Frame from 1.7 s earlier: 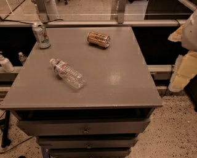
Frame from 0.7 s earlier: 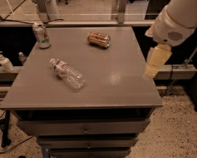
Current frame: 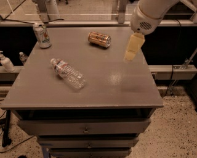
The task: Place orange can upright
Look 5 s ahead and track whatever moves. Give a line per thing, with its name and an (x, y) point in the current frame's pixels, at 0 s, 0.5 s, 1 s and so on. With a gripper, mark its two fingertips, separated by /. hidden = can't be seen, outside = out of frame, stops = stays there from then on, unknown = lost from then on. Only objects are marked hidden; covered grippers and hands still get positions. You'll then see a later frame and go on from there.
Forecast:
orange can: (99, 39) (99, 39) (99, 39) (99, 39) (99, 39) (99, 39) (99, 39) (99, 39) (98, 40) (99, 39) (100, 36)
robot gripper: (127, 61)/(131, 27) (119, 54)/(124, 23) (111, 47)/(116, 20) (106, 46)/(112, 21) (99, 45)/(106, 22) (92, 45)/(99, 22) (89, 47)/(96, 24) (88, 48)/(94, 26) (90, 47)/(95, 30) (92, 44)/(95, 32) (93, 40)/(97, 29)

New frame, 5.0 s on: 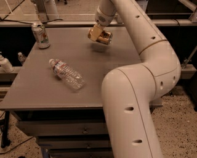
orange can: (100, 36) (105, 32) (110, 28) (113, 29) (112, 31) (112, 33) (113, 34) (116, 37) (119, 44) (121, 50) (123, 53)
robot gripper: (93, 40)/(97, 29) (97, 35)/(102, 24) (102, 29)/(107, 20) (104, 29)/(109, 20) (104, 30)/(109, 22) (105, 32)/(110, 23) (106, 33)/(111, 24) (110, 36)/(115, 27) (113, 44)/(118, 35) (116, 51)/(121, 42) (118, 53)/(123, 44)

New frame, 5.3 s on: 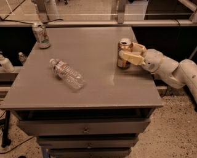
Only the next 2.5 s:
robot gripper: (120, 54)/(126, 44) (121, 55)/(128, 43) (121, 59)/(131, 40) (131, 60)/(142, 37) (154, 54)/(167, 25) (174, 48)/(188, 15)

